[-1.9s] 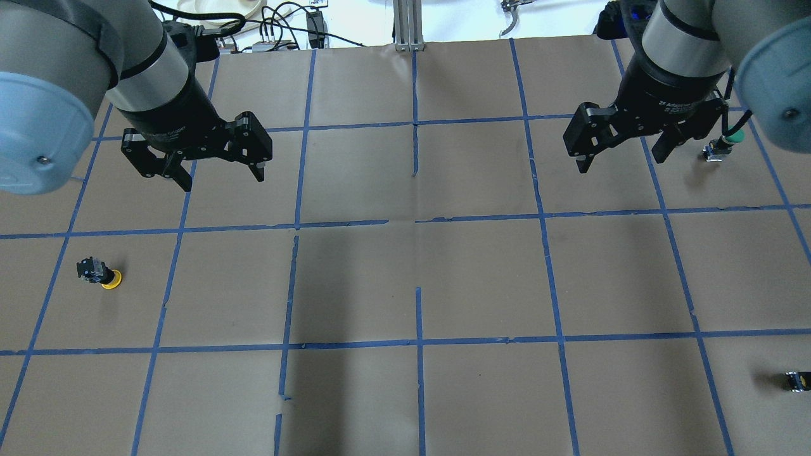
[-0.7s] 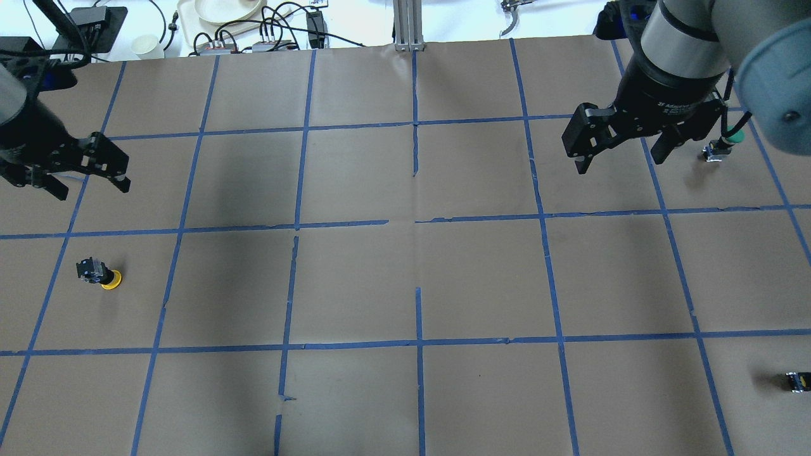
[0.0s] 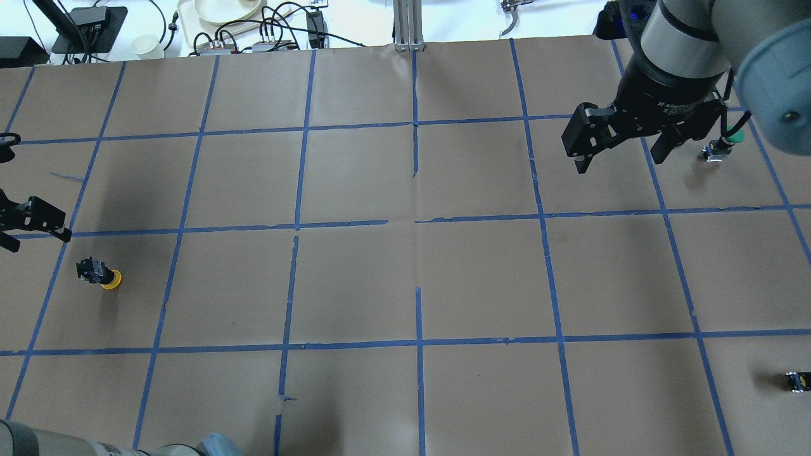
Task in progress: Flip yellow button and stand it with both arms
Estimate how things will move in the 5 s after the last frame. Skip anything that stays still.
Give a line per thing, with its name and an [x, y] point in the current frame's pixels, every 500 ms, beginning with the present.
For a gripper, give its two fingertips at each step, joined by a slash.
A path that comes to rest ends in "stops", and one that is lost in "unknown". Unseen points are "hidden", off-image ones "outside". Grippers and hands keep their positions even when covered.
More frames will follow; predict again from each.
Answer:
yellow push button: [99, 272] [99, 272] [99, 272] [101, 269] [103, 266] [121, 259] [230, 227] [339, 195] [368, 147] [384, 97] [390, 89]
robot's left gripper: [19, 245]/[67, 236] [49, 273]/[94, 260] [62, 272]/[106, 259] [66, 274]/[105, 263] [81, 274]/[97, 270] [93, 260]/[108, 255] [195, 223]/[203, 210] [323, 201]/[325, 182] [371, 148]/[366, 123] [377, 112]/[369, 82] [383, 111]/[375, 80]
robot's right gripper: [583, 168]/[653, 159] [583, 169]/[654, 160] [583, 169]/[653, 160] [582, 171]/[652, 163] [579, 177]/[647, 169] [578, 175]/[646, 166] [572, 170]/[640, 166] [515, 132]/[570, 173] [501, 76]/[533, 142] [471, 39]/[485, 114] [447, 17]/[459, 101]

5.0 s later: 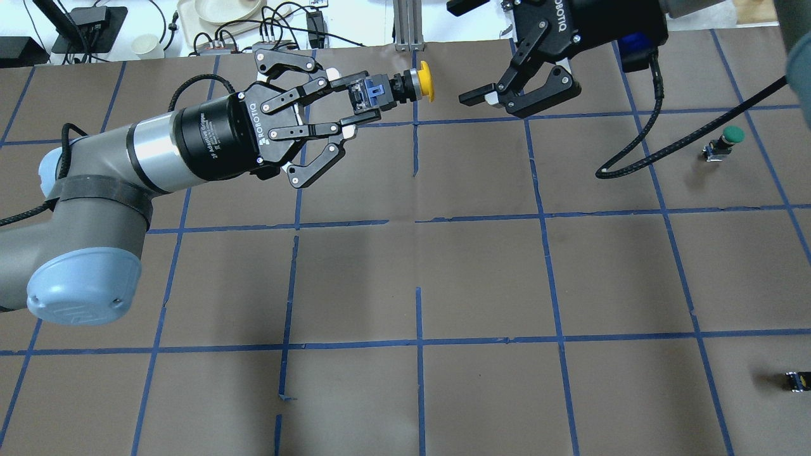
yellow push button: [390, 89] [394, 92] [395, 92] [394, 91] [392, 91] [411, 92] [492, 114] [574, 145] [657, 177] [729, 206] [743, 218]
robot's left gripper: [383, 111]/[375, 80] [386, 114]/[378, 83] [387, 115]/[379, 84] [387, 115]/[379, 84] [386, 125]/[374, 73] [381, 154]/[366, 69] [355, 163]/[360, 89] [311, 154]/[339, 96] [249, 126]/[304, 97] [205, 168]/[269, 157] [200, 192]/[264, 184]
robot's right gripper: [447, 17]/[459, 101] [422, 35]/[435, 119] [420, 44]/[433, 124] [414, 69]/[420, 107] [412, 68]/[418, 105] [427, 65]/[433, 101] [501, 85]/[517, 116] [589, 152]/[616, 160] [675, 176]/[699, 173] [730, 200]/[749, 191] [745, 215]/[760, 205]

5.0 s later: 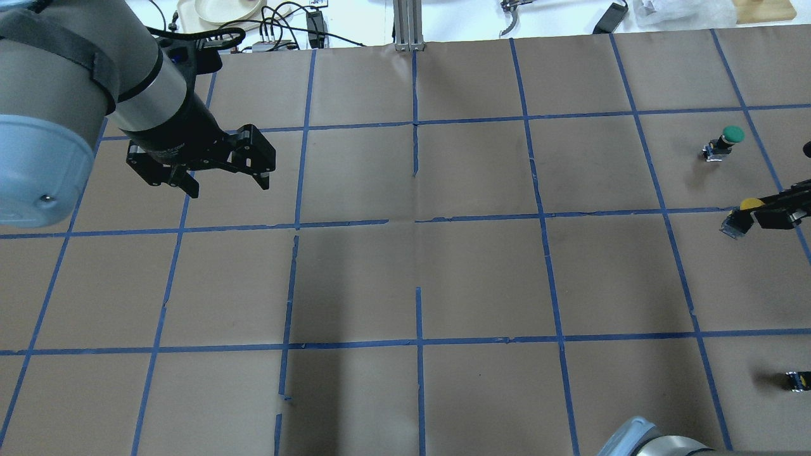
yellow push button: [743, 218] [746, 228] [749, 238] stops
robot's right gripper: [745, 215]/[760, 205] [751, 226]/[764, 216] [755, 235]/[768, 226] [755, 239]/[774, 225] [780, 237]/outside [809, 203]/outside [721, 156]/[787, 162] [585, 172]/[652, 184] [576, 188]/[649, 202] [574, 180]/[647, 191] [574, 180]/[647, 190]

